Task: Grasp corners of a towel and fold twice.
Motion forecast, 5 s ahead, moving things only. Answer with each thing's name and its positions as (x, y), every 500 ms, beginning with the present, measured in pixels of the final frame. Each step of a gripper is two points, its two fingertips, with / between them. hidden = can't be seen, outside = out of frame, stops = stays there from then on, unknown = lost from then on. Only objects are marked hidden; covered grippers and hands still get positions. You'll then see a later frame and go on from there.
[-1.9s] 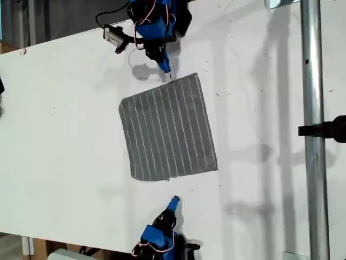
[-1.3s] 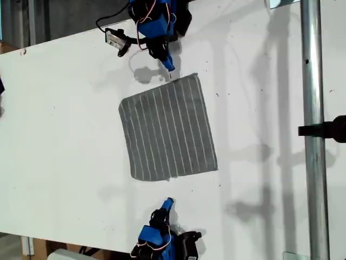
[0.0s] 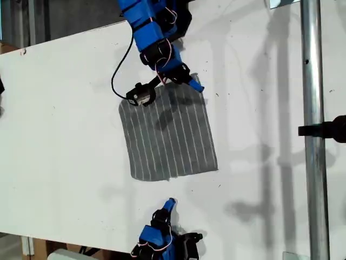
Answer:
robot's left gripper: (173, 197)/(173, 198) (173, 197)/(173, 198) (173, 197)/(173, 198) (169, 197)/(169, 197) (182, 179)/(182, 179) (203, 168)/(189, 177) (207, 166)/(197, 175) (210, 160)/(203, 169) (209, 160)/(209, 161) (218, 171)/(218, 172) (179, 168)/(179, 168)
robot's right gripper: (185, 78)/(171, 65) (187, 77)/(177, 67) (187, 80)/(186, 79) (187, 82)/(187, 82) (188, 84)/(187, 84) (188, 85)/(187, 84) (188, 85)/(188, 85) (188, 85)/(188, 85) (189, 85)/(188, 85) (205, 80)/(205, 80) (160, 95)/(159, 95)

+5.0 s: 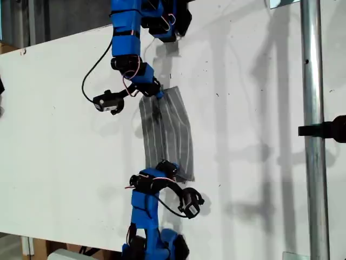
gray striped towel: (167, 133) (153, 135) (150, 136) (154, 136) (157, 136) (158, 136) (159, 136) (159, 138) (159, 132) (164, 101) (164, 109)
robot's left gripper: (179, 168)/(179, 168) (146, 169)/(146, 169) (139, 174)/(139, 174) (162, 175)/(161, 175) (171, 176)/(170, 179) (165, 190)/(162, 198) (163, 197)/(161, 205) (165, 200)/(165, 201) (166, 200)/(166, 201) (168, 199)/(168, 200) (169, 198)/(169, 199)
robot's right gripper: (160, 95)/(159, 95) (127, 96)/(127, 96) (128, 98)/(128, 98) (147, 93)/(146, 93) (162, 87)/(161, 85) (152, 76)/(146, 65) (145, 87)/(142, 73) (153, 91)/(150, 77) (154, 103)/(154, 102) (160, 59)/(160, 58) (157, 90)/(157, 89)

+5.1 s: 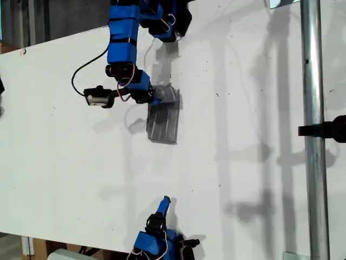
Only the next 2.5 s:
gray striped towel: (163, 114) (162, 122) stops
robot's left gripper: (169, 198)/(169, 199) (170, 198)/(170, 199) (172, 197)/(172, 199) (175, 196)/(175, 198) stops
robot's right gripper: (155, 102)/(155, 101) (159, 124)/(159, 124) (152, 145)/(150, 134) (149, 88)/(150, 88) (158, 69)/(159, 66) (160, 68)/(162, 63)

